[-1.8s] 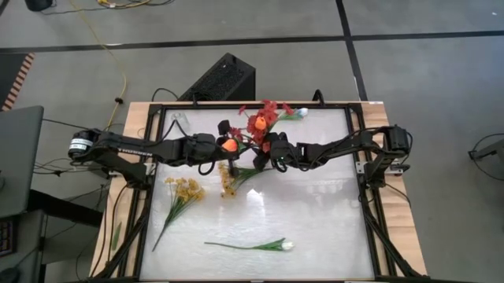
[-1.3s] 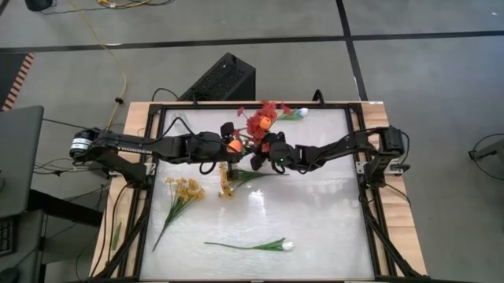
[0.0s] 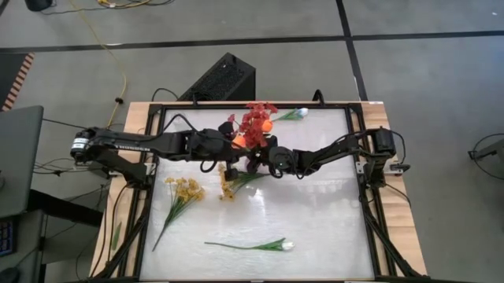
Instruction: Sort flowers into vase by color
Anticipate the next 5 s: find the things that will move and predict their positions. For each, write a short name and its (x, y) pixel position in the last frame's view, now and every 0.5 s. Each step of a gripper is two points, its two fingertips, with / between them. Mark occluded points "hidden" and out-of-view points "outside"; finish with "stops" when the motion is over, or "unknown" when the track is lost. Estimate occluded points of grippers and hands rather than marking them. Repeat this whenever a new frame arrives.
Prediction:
orange tulip: (245, 147) (243, 141) (244, 152) (242, 153) (239, 154) (220, 162) (184, 149) (187, 148) (202, 140) (201, 135) (203, 134)
robot's left gripper: (250, 151)/(250, 151) (246, 141)/(246, 141) (256, 150)/(256, 150) (252, 149)/(252, 149) (250, 153)/(250, 153) (230, 152)/(230, 152) (208, 151)/(208, 151) (217, 150)/(217, 150) (226, 142)/(226, 142) (228, 136)/(228, 136) (232, 138)/(232, 138)
robot's right gripper: (242, 151)/(247, 147) (243, 148)/(248, 144) (244, 147)/(249, 142) (243, 149)/(248, 144) (244, 147)/(248, 143) (243, 148)/(248, 144) (241, 152)/(246, 147) (245, 155)/(252, 145) (254, 166)/(260, 154) (252, 163)/(259, 151) (251, 160)/(258, 148)

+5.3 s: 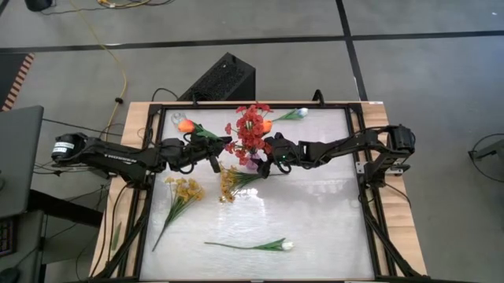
orange tulip: (203, 134) (208, 135) (214, 137) (229, 141) (243, 147) (245, 150) (244, 149) (247, 149) stops
robot's left gripper: (232, 138)/(232, 138) (232, 139)/(232, 139) (236, 139)/(236, 139) (247, 147)/(247, 147) (255, 154)/(255, 154) (253, 154)/(253, 154) (243, 147)/(245, 155) (218, 138)/(220, 147) (199, 137)/(204, 145) (197, 165)/(201, 172) (201, 174)/(205, 181)
robot's right gripper: (251, 159)/(258, 148) (247, 160)/(254, 150) (248, 157)/(251, 152) (248, 158)/(252, 153) (248, 159)/(252, 153) (247, 159)/(251, 153) (247, 161)/(252, 153) (250, 162)/(255, 153) (265, 159)/(270, 150) (278, 187)/(280, 177) (272, 180)/(274, 171)

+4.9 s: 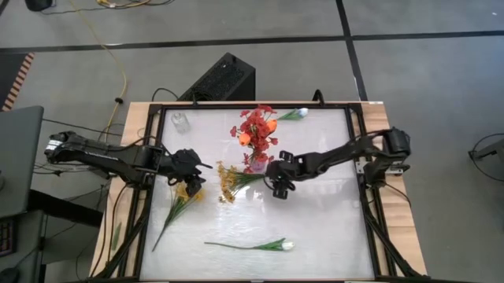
yellow flower bunch: (239, 181) (238, 190) (243, 166) (240, 131) (213, 123) (188, 114) (176, 98) (172, 88) (175, 84) (177, 79) (181, 81)
robot's left gripper: (202, 174)/(205, 181) (201, 181)/(204, 188) (205, 175)/(207, 183) (223, 149)/(224, 161) (221, 137)/(220, 149) (223, 139)/(221, 149) (214, 129)/(214, 130) (178, 89)/(178, 89) (174, 88)/(174, 88) (175, 91)/(175, 91) (178, 98)/(178, 98)
robot's right gripper: (271, 182)/(274, 172) (277, 189)/(277, 189) (272, 192)/(272, 192) (257, 158)/(256, 157) (230, 154)/(230, 154) (224, 150)/(224, 149) (227, 151)/(227, 144) (243, 161)/(242, 147) (245, 174)/(244, 160) stops

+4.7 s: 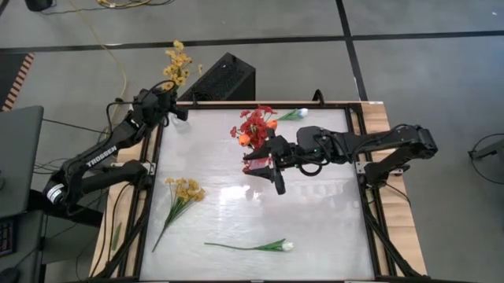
yellow flower bunch: (178, 77) (183, 84) (183, 89) (179, 90) stops
yellow flower bunch: (180, 202) (180, 202) (180, 202) (180, 202) (180, 202) (180, 202) (186, 198) (196, 191) (189, 165) (171, 126) (154, 88)
robot's left gripper: (176, 93)/(176, 93) (177, 99)/(178, 99) (174, 106)/(182, 111) (175, 128)/(182, 135) (180, 172)/(184, 179) (166, 200)/(172, 208) (171, 213)/(178, 222) (183, 213)/(184, 214) (183, 135)/(183, 135) (161, 111)/(161, 111) (166, 99)/(166, 99)
robot's right gripper: (245, 172)/(244, 159) (245, 172)/(244, 159) (247, 174)/(247, 162) (247, 173)/(246, 160) (247, 172)/(247, 160) (250, 175)/(249, 162) (253, 177)/(252, 164) (254, 178)/(254, 165) (254, 177)/(254, 165) (252, 176)/(251, 163) (251, 170)/(251, 158)

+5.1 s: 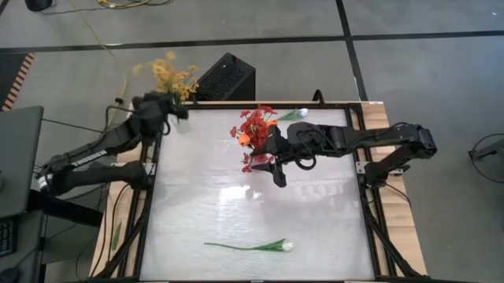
yellow flower bunch: (179, 90) (179, 90) (179, 90) (170, 92) (165, 91) stops
yellow flower bunch: (163, 83) (131, 79) (137, 81) (150, 83) (157, 94) (158, 97) stops
robot's left gripper: (168, 91)/(168, 91) (149, 87)/(149, 87) (151, 89)/(151, 89) (159, 92)/(160, 92) (164, 102)/(168, 103) (172, 116)/(179, 119) (188, 136)/(193, 142) (207, 182)/(205, 191) (219, 217)/(214, 228) (239, 238)/(236, 249) (241, 256)/(241, 257)
robot's right gripper: (251, 168)/(251, 156) (252, 170)/(252, 158) (251, 167)/(251, 155) (251, 164)/(251, 152) (251, 164)/(251, 152) (251, 164)/(251, 152) (253, 172)/(252, 160) (259, 185)/(257, 173) (288, 214)/(287, 202) (302, 232)/(301, 221) (311, 244)/(310, 232)

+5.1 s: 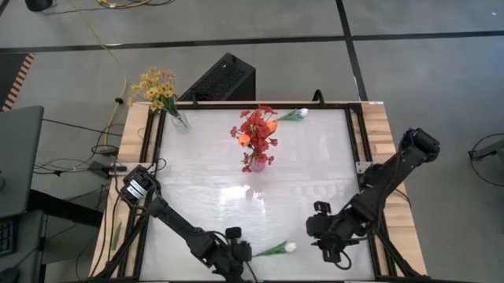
white tulip: (261, 253) (256, 165) (253, 117) (250, 72) (228, 71) (205, 73) (200, 73) (200, 94) (187, 88) (184, 76) (184, 72)
robot's left gripper: (241, 256)/(241, 256) (250, 178)/(250, 178) (257, 148)/(257, 148) (242, 87)/(242, 87) (209, 75)/(209, 75) (198, 90)/(198, 90) (198, 89)/(198, 89) (203, 115)/(203, 115) (185, 100)/(185, 100) (186, 88)/(186, 88) (188, 85)/(188, 85)
robot's right gripper: (312, 245)/(311, 232) (330, 200)/(328, 189) (328, 187)/(326, 179) (305, 174)/(306, 166) (283, 172)/(286, 165) (289, 144)/(292, 137) (283, 148)/(285, 142) (281, 144)/(282, 138) (279, 143)/(281, 137) stops

